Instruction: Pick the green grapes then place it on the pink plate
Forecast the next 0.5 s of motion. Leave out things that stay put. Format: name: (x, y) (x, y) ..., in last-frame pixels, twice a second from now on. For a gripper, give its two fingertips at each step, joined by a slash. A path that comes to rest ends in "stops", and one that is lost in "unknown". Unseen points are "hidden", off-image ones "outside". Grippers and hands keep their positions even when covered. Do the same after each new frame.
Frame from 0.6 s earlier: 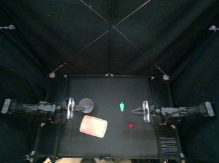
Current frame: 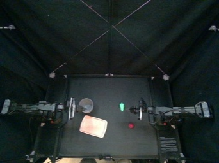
right gripper: (126, 110)/(126, 110) (124, 109)/(126, 105)

